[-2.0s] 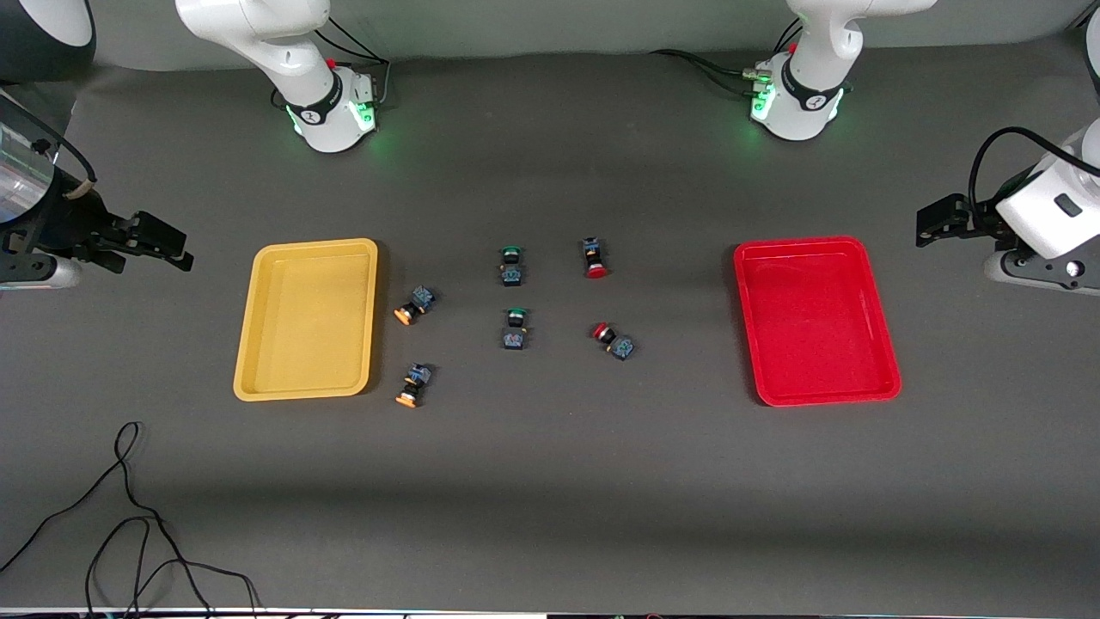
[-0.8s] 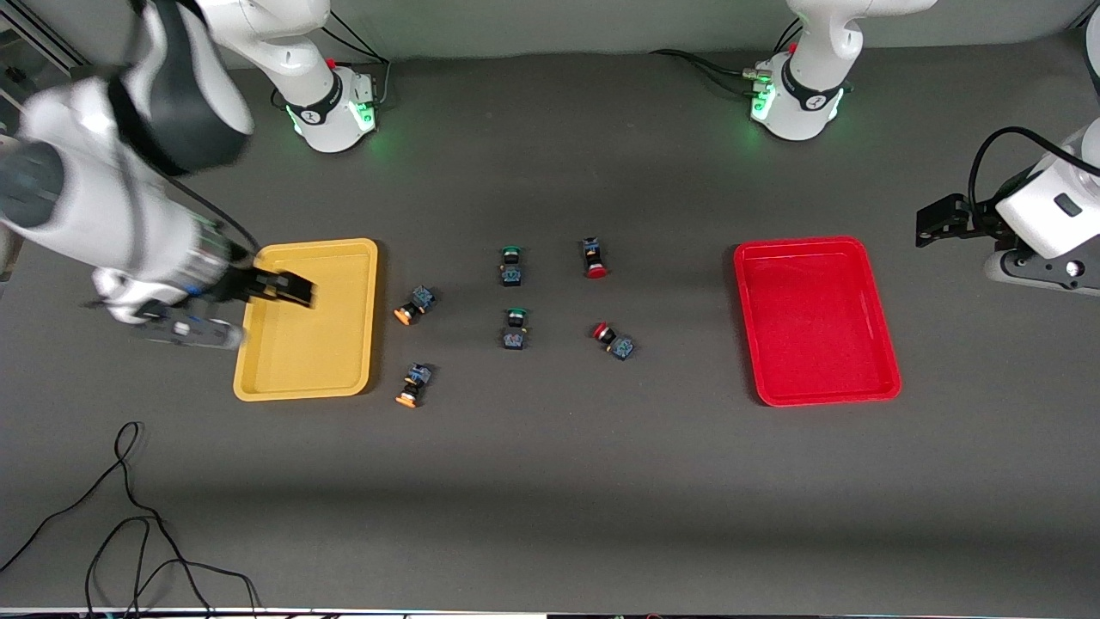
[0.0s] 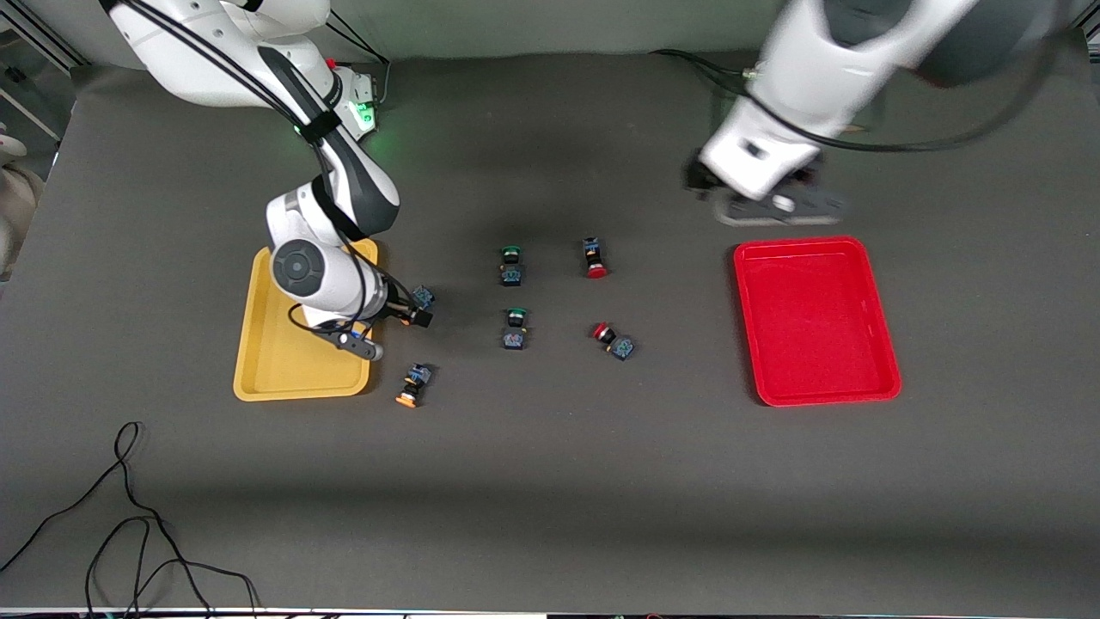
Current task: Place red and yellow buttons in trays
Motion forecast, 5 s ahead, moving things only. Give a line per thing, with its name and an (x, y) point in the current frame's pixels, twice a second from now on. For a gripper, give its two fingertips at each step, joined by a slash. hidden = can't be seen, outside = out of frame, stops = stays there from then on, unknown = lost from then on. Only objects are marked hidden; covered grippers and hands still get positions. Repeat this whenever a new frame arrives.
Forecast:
yellow push button: (414, 306) (414, 306) (413, 306) (388, 300) (362, 294) (337, 289) (328, 293) (322, 296) (323, 297) hidden hidden
red push button: (593, 258) (593, 258) (593, 258) hidden hidden hidden hidden hidden (786, 330) (789, 330) hidden
robot's left gripper: (702, 195)/(769, 192) (586, 163)/(644, 161) (573, 218)/(623, 213) (572, 259)/(615, 250) (580, 266)/(609, 259) (590, 279)/(605, 275) (647, 283)/(664, 280) (791, 317)/(809, 316) (784, 339)/(800, 338) (788, 342)/(837, 337) (741, 340)/(792, 329)
robot's right gripper: (384, 299)/(423, 318) (389, 284)/(426, 303) (396, 293)/(432, 312) (401, 297)/(427, 310) (406, 302)/(421, 309) (333, 287)/(351, 294) (297, 290)/(312, 296) (308, 292)/(330, 301) (298, 327)/(337, 347) (369, 373)/(405, 396) (389, 370)/(423, 392)

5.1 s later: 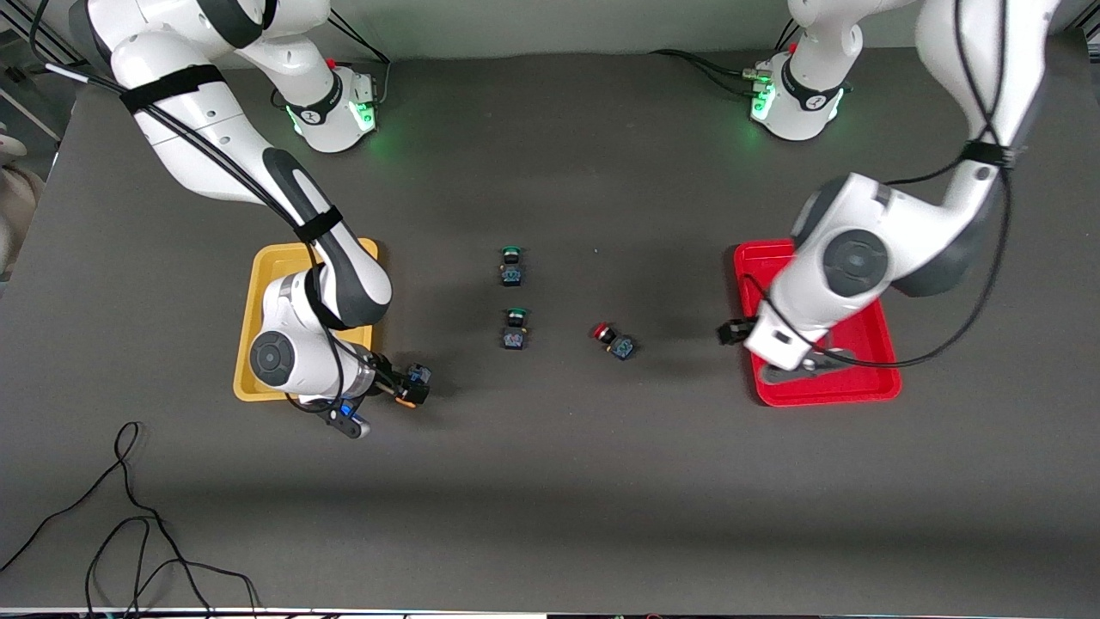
yellow push button: (412, 385) (406, 383) (373, 377) (327, 356) (316, 350) stops
red push button: (612, 340) (612, 340) (612, 340) hidden hidden (691, 326) (834, 309) (842, 328) stops
robot's left gripper: (730, 340)/(781, 328) (612, 337)/(658, 316) (618, 363)/(653, 335) (610, 363)/(642, 334) (618, 358)/(633, 344) (691, 343)/(712, 332) (835, 327)/(858, 325) (836, 338)/(857, 338) (858, 336)/(910, 337) (925, 289)/(990, 291) (922, 255)/(995, 259)
robot's right gripper: (390, 369)/(424, 391) (406, 376)/(421, 385) (365, 369)/(378, 376) (299, 345)/(312, 350) (308, 349)/(331, 356) (234, 328)/(277, 335) (155, 250)/(210, 251) (123, 235)/(185, 234) stops

